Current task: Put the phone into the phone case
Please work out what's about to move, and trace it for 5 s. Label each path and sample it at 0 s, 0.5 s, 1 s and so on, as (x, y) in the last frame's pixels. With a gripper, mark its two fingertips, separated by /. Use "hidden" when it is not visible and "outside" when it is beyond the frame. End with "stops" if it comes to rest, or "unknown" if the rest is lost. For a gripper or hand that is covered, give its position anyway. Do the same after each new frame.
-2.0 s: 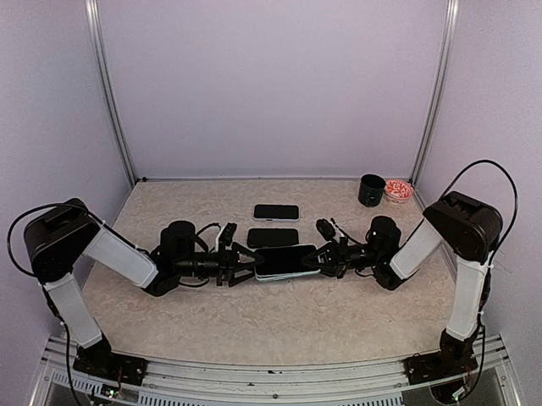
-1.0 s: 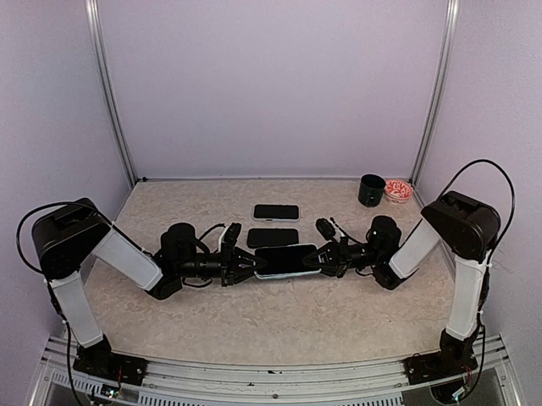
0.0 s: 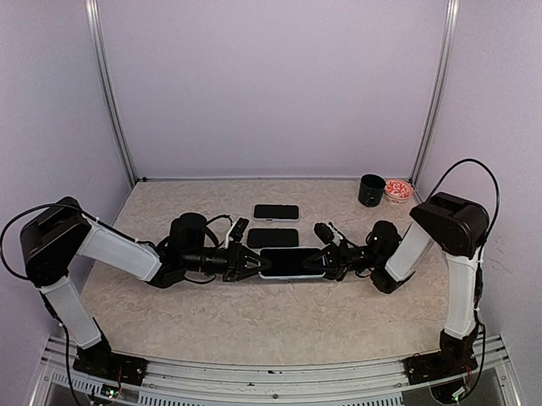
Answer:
robot's left gripper: (268, 268)/(270, 266) (261, 268)/(265, 262) (261, 269)/(265, 262) (262, 266)/(265, 260) (263, 262)/(264, 260) (252, 252)/(258, 248) (252, 262)/(258, 257) (259, 271)/(265, 266) (260, 276)/(267, 269) (266, 277)/(268, 274) (266, 277)/(269, 273)

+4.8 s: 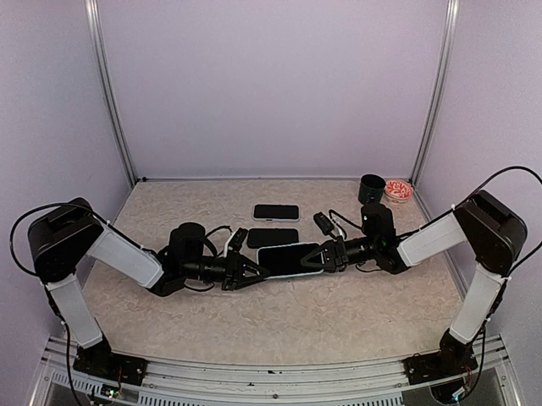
black phone: (290, 260) (290, 260) (289, 260) (286, 262) (286, 261) (285, 262) (281, 261) stops
light blue phone case: (290, 261) (290, 261) (289, 261) (286, 263) (286, 262) (285, 263) (281, 262) stops
robot's left gripper: (267, 277)/(268, 275) (263, 275)/(268, 269) (262, 270)/(266, 263) (263, 268)/(266, 263) (265, 266)/(266, 264) (264, 265)/(264, 264) (260, 263)/(260, 262) stops

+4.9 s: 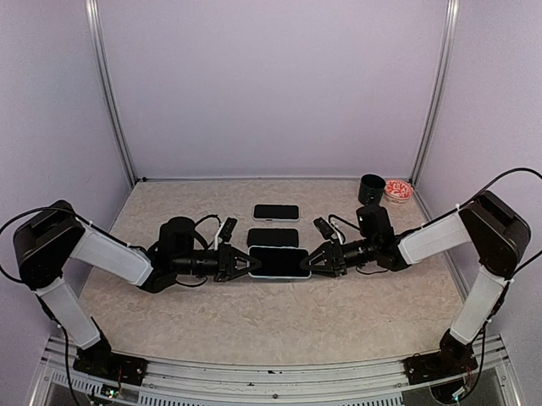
black phone: (279, 262) (279, 266) (278, 265) (277, 266) (273, 267) (271, 268) stops
light blue phone case: (279, 263) (279, 267) (278, 266) (277, 267) (273, 269) (271, 270) stops
robot's left gripper: (258, 265)/(259, 264) (259, 271)/(260, 270) (258, 268)/(259, 267) (257, 270)/(259, 268) (253, 276)/(257, 272) (252, 274)/(258, 269) (248, 274)/(256, 268) (247, 274)/(255, 268) (242, 272)/(252, 265) (226, 267)/(240, 260) (196, 240)/(222, 231)
robot's right gripper: (301, 265)/(304, 269) (298, 270)/(302, 274) (294, 267)/(299, 272) (292, 267)/(298, 273) (290, 265)/(297, 270) (290, 266)/(296, 271) (289, 272)/(296, 276) (289, 271)/(298, 276) (290, 271)/(300, 275) (291, 266)/(305, 271) (304, 244)/(326, 243)

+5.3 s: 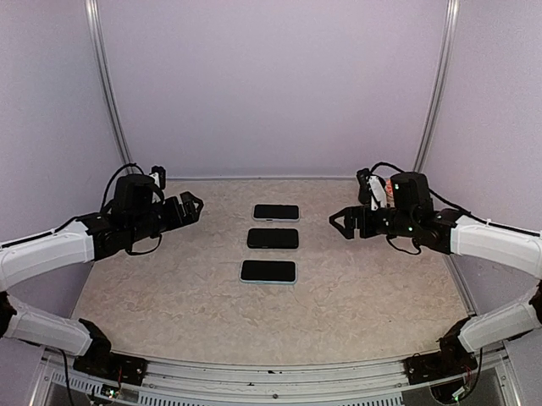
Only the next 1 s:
robot's left gripper: (173, 213)/(201, 203) (143, 188)/(176, 181) (118, 176)/(152, 172)
robot's right gripper: (331, 220)/(356, 215) (371, 192)/(403, 187) (378, 193)/(411, 187)

